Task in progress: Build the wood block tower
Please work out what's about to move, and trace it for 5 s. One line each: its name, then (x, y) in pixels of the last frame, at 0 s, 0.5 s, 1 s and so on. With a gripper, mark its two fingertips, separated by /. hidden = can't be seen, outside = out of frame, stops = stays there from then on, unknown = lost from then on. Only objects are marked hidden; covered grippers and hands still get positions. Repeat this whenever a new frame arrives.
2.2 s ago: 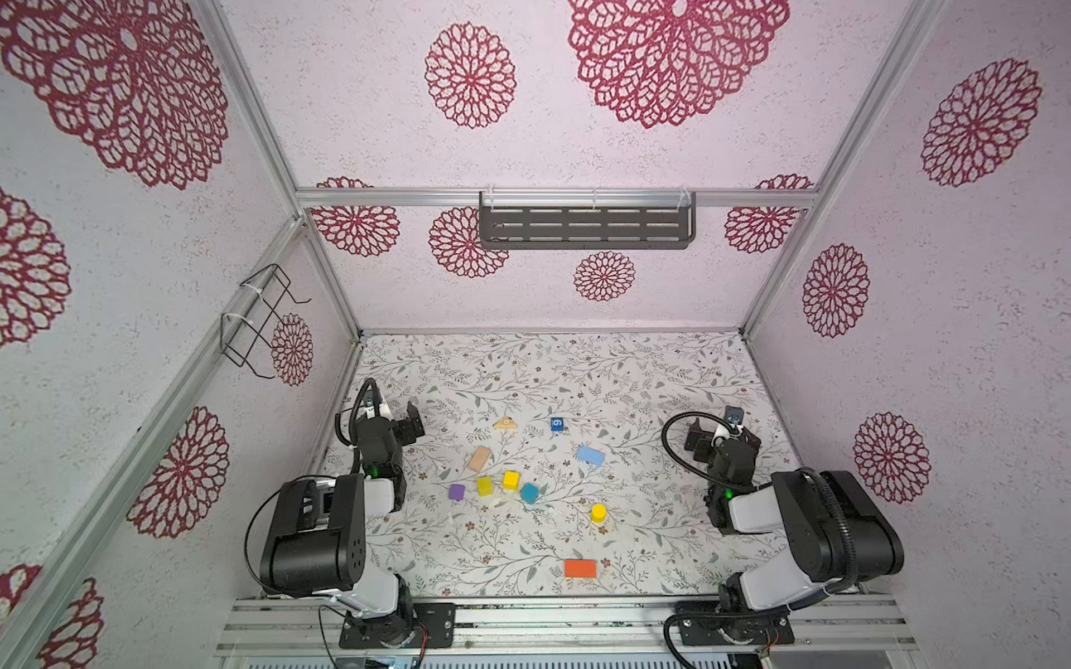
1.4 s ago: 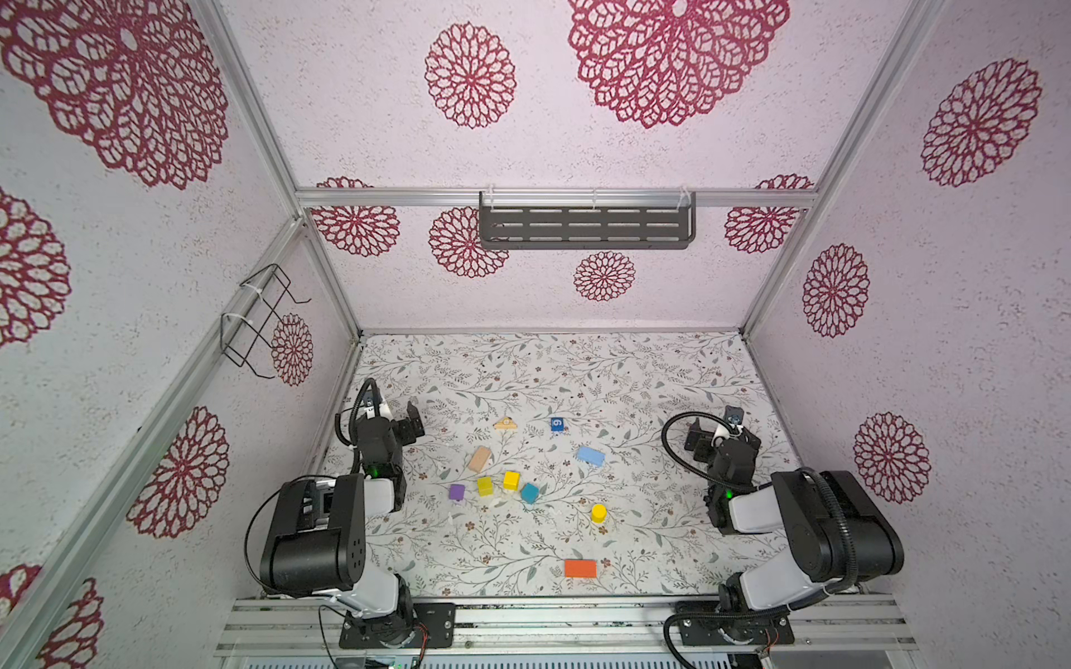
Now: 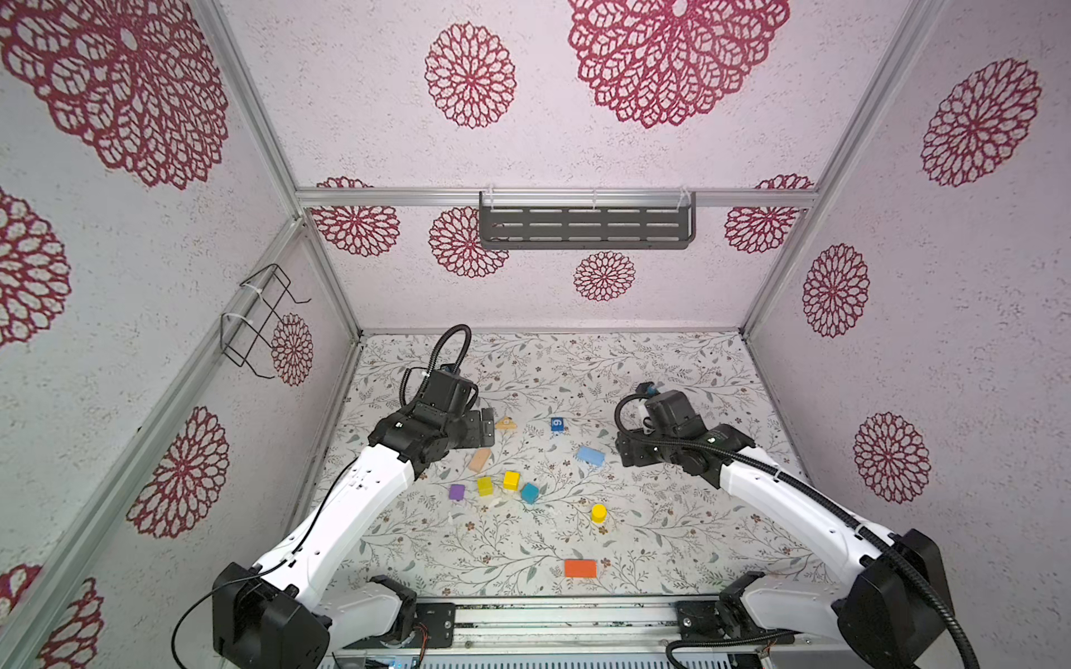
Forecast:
light blue rectangular block: (589, 455) (589, 455) (589, 455) (589, 455) (589, 455) hidden hidden hidden hidden hidden (633, 455)
robot's left gripper: (443, 426)/(489, 424) (442, 468)/(486, 461) (447, 473)/(490, 466) (456, 455)/(499, 448) (458, 450)/(500, 442) (458, 446)/(500, 438) (457, 444)/(500, 437) (454, 446)/(497, 439) (451, 432)/(496, 425) (458, 446)/(502, 440) (462, 447)/(506, 442)
robot's right gripper: (616, 447)/(652, 440) (600, 463)/(629, 449) (584, 453)/(609, 441) (583, 457)/(605, 444) (585, 461)/(603, 449) (583, 465)/(599, 455) (586, 461)/(595, 456) (587, 459)/(597, 455) (607, 439)/(618, 438) (629, 449)/(640, 449) (628, 453)/(639, 454)

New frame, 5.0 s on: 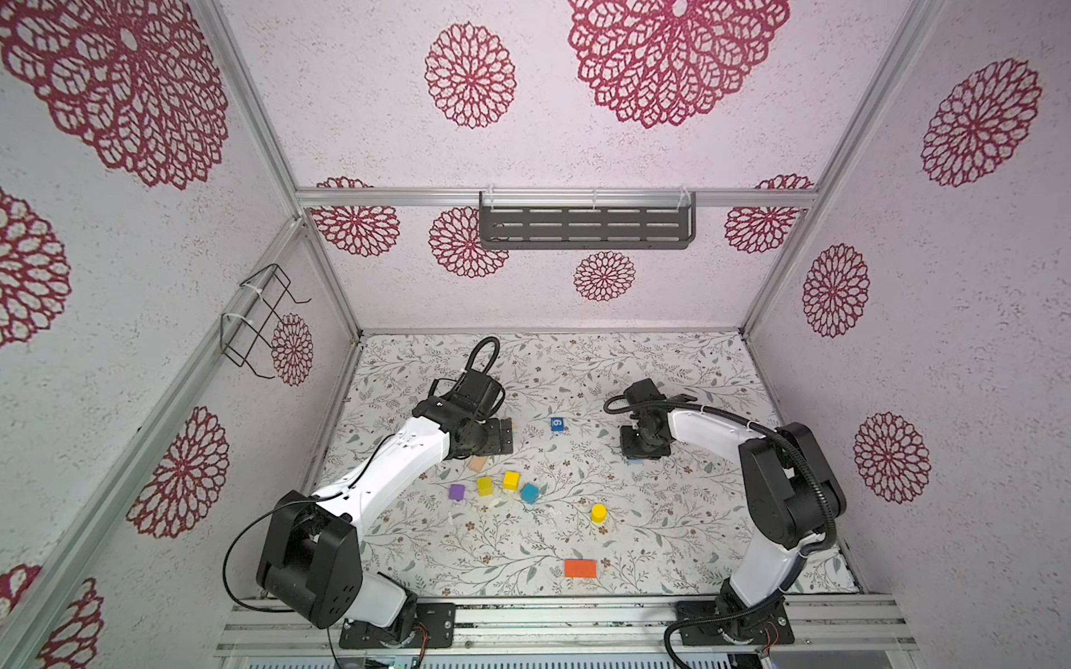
yellow cylinder block: (599, 512) (599, 512) (599, 512) (599, 512) hidden hidden (599, 512) (613, 489) (630, 458) (633, 449) (634, 447)
robot's left gripper: (462, 447)/(506, 442) (461, 447)/(505, 443) (456, 442)/(501, 437) (453, 474)/(499, 470) (446, 491)/(492, 484) (445, 494)/(491, 487) (444, 494)/(490, 486) (449, 475)/(496, 470) (472, 442)/(518, 443) (468, 438)/(512, 438) (466, 435)/(510, 435)
robot's right gripper: (628, 453)/(639, 454) (624, 455)/(644, 455) (616, 455)/(636, 453) (594, 502)/(617, 496) (590, 510)/(614, 505) (588, 513)/(609, 508) (589, 510)/(601, 507) (596, 488)/(609, 486) (624, 449)/(637, 448) stops

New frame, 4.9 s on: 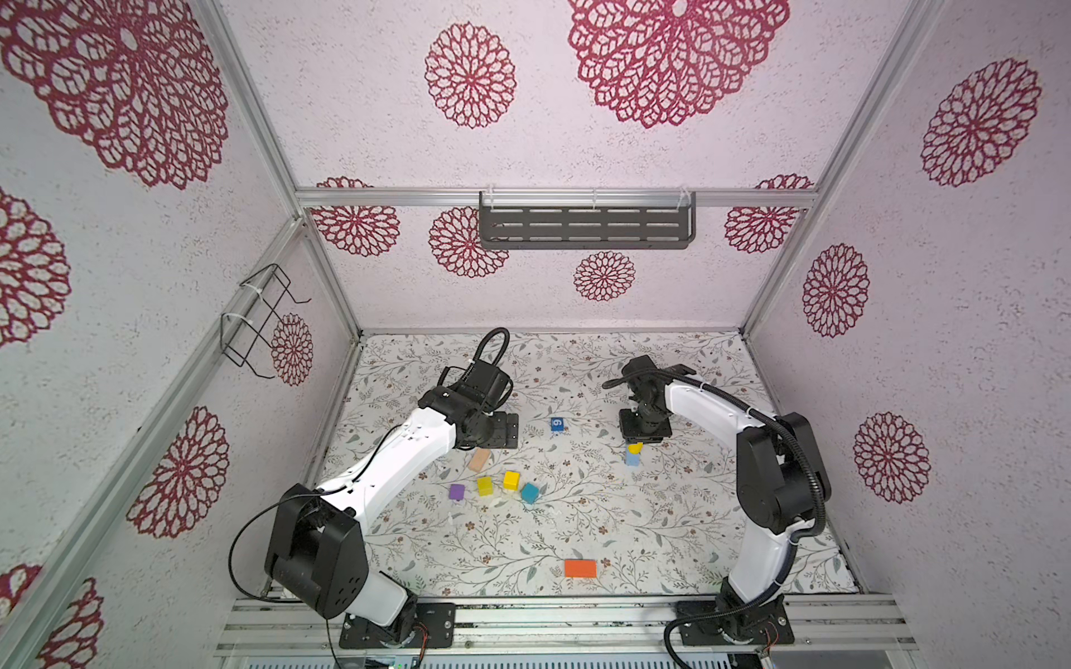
robot's left gripper: (467, 436)/(511, 436) (467, 436)/(510, 435) (466, 436)/(510, 436) (466, 436)/(510, 436) (465, 435)/(509, 435) (455, 447)/(500, 443) (445, 476)/(491, 469) (443, 487)/(488, 480) stops
robot's right gripper: (629, 442)/(641, 441) (628, 442)/(640, 441) (628, 442)/(640, 442) (626, 442)/(641, 442) (627, 443)/(648, 442) (604, 458)/(626, 450) (589, 526)/(612, 507) (574, 565)/(598, 538) (569, 580)/(592, 550) (576, 570)/(591, 551) (588, 540)/(598, 532)

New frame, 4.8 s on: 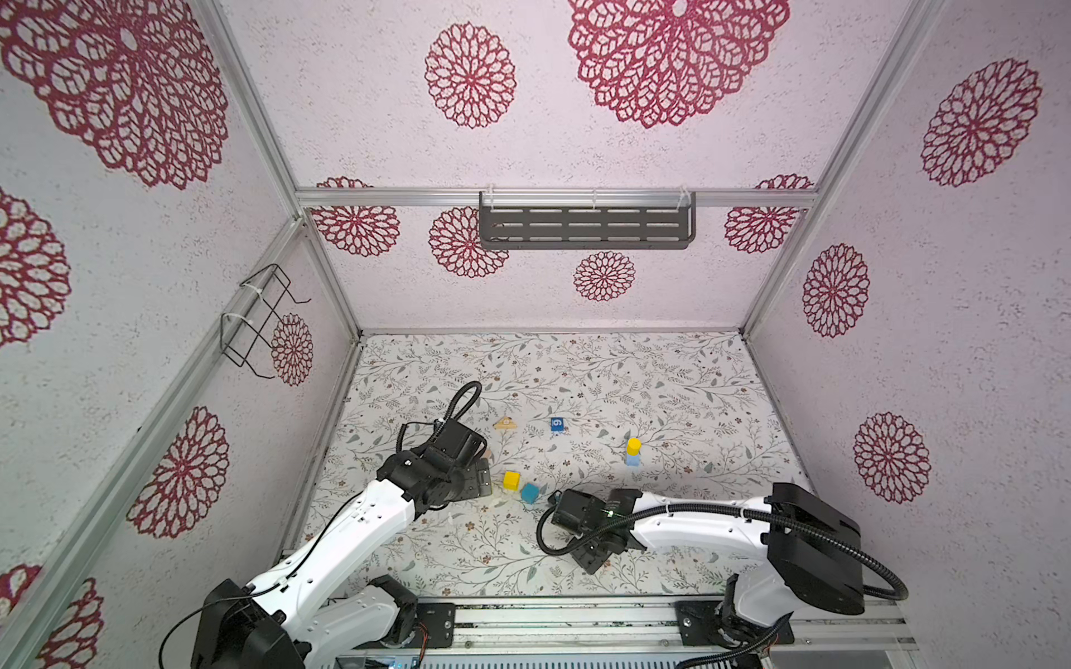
orange rectangular block: hidden (609, 522) (609, 522) (609, 522) (610, 522) (611, 520) (619, 486) (639, 458) (637, 448) stops
robot's left gripper: (437, 487)/(483, 479) (439, 477)/(485, 469) (446, 460)/(491, 454) (450, 463)/(494, 457) (451, 468)/(494, 462) (452, 468)/(496, 461) (457, 452)/(501, 447) (464, 439)/(508, 434) (470, 435)/(514, 430) stops
robot's right gripper: (582, 556)/(593, 544) (591, 519)/(601, 513) (589, 501)/(608, 492) (598, 515)/(619, 508) (601, 523)/(619, 518) (602, 521)/(615, 518) (612, 485)/(625, 484) (632, 451)/(646, 453) (633, 437)/(646, 440) stops

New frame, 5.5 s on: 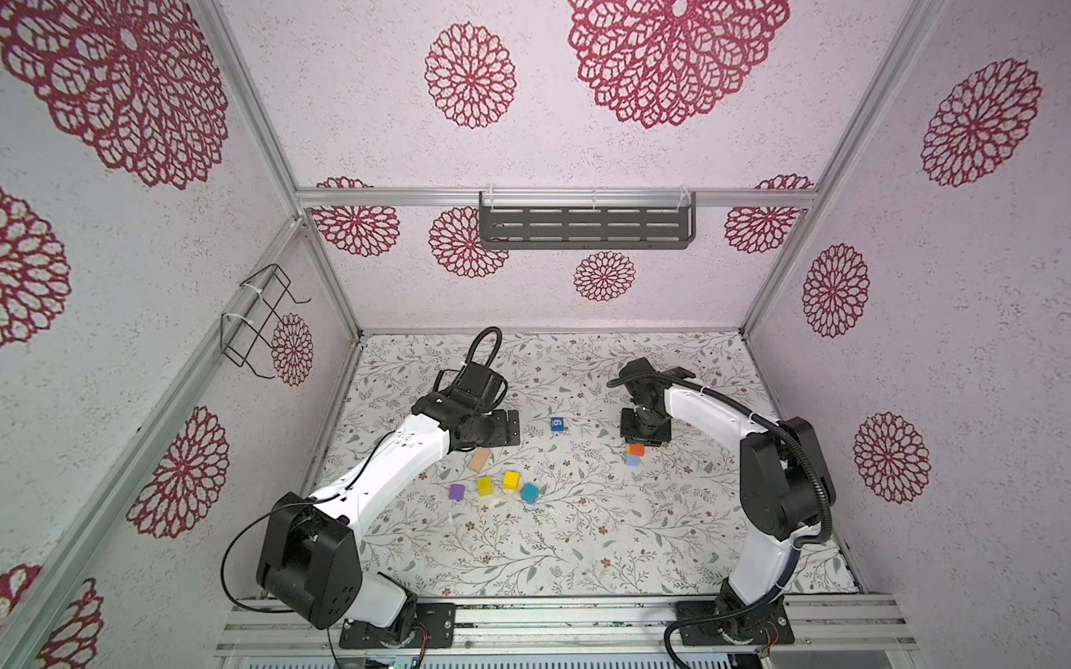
robot's left gripper: (473, 436)/(516, 432) (473, 436)/(516, 432) (473, 436)/(516, 432) (473, 436)/(516, 432) (474, 437)/(516, 433) (473, 437)/(516, 434) (479, 452)/(514, 452) (458, 460)/(504, 458) (403, 469)/(450, 452) (395, 476)/(441, 456) (396, 476)/(441, 456)
robot's right gripper: (631, 441)/(643, 443) (631, 441)/(643, 442) (628, 440)/(644, 442) (627, 440)/(645, 442) (626, 441)/(644, 443) (624, 436)/(650, 438) (642, 425)/(673, 427) (603, 434)/(631, 429) (538, 468)/(559, 453) (527, 497)/(545, 478) (526, 503)/(543, 484)

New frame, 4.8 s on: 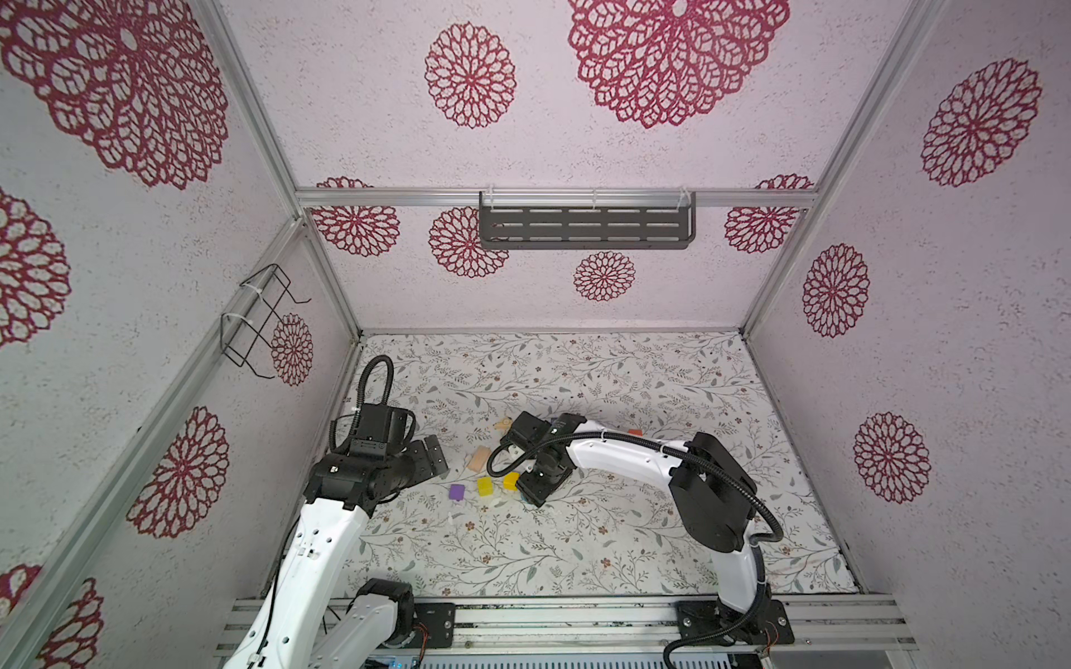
robot's left gripper: (395, 476)/(441, 456) (397, 475)/(442, 455) (396, 474)/(441, 454) (402, 474)/(446, 454) (424, 458)/(468, 444) (461, 432)/(504, 423) (464, 432)/(507, 425) (462, 436)/(505, 430) stops
robot's right gripper: (528, 502)/(545, 483) (523, 500)/(538, 483) (527, 499)/(538, 488) (534, 480)/(545, 472) (588, 422)/(601, 419) (629, 418)/(644, 418) stops

